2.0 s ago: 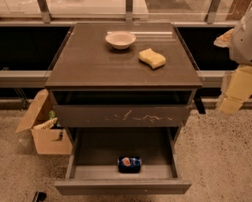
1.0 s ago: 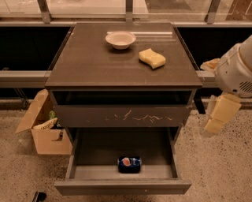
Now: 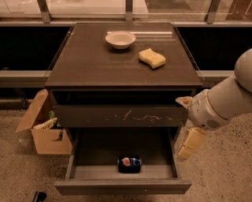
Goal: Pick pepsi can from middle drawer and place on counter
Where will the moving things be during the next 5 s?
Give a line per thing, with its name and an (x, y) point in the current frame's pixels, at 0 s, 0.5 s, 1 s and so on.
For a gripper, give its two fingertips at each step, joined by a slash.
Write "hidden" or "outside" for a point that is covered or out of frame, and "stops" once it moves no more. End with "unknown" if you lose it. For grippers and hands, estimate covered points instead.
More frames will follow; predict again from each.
robot gripper: (176, 100)/(179, 160) (174, 102)/(177, 161) (164, 115)/(169, 172) (155, 128)/(158, 182) (150, 134)/(149, 182) (146, 137)/(143, 179) (145, 137)/(141, 176) (144, 136)/(139, 174) (142, 135)/(135, 171) (140, 136)/(133, 171) (138, 138)/(131, 172)

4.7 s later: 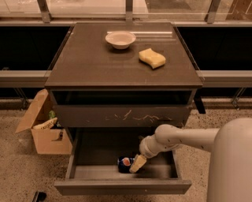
blue Pepsi can: (129, 165) (129, 165) (129, 165) (129, 159) (129, 156) (128, 155) (135, 152) (143, 151) (144, 147) (147, 134) (149, 114)
robot gripper: (139, 137)/(132, 171) (137, 139)/(130, 173) (135, 143)/(129, 171) (133, 147)/(128, 165) (131, 147)/(128, 162) (129, 146)/(127, 161) (135, 143)/(135, 161) (142, 142)/(143, 161) (143, 137)/(145, 157) (145, 124)/(147, 144) (146, 103)/(150, 124)

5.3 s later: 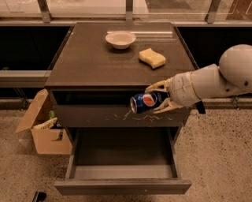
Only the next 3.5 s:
blue Pepsi can: (149, 101) (148, 99) (138, 88) (128, 65) (121, 55) (117, 51) stops
robot gripper: (146, 90)/(152, 112) (145, 88)/(150, 109) (135, 77)/(140, 99) (125, 54)/(131, 76) (120, 43)/(123, 65) (117, 39)/(118, 61) (119, 40)/(117, 60) (119, 41)/(117, 61)

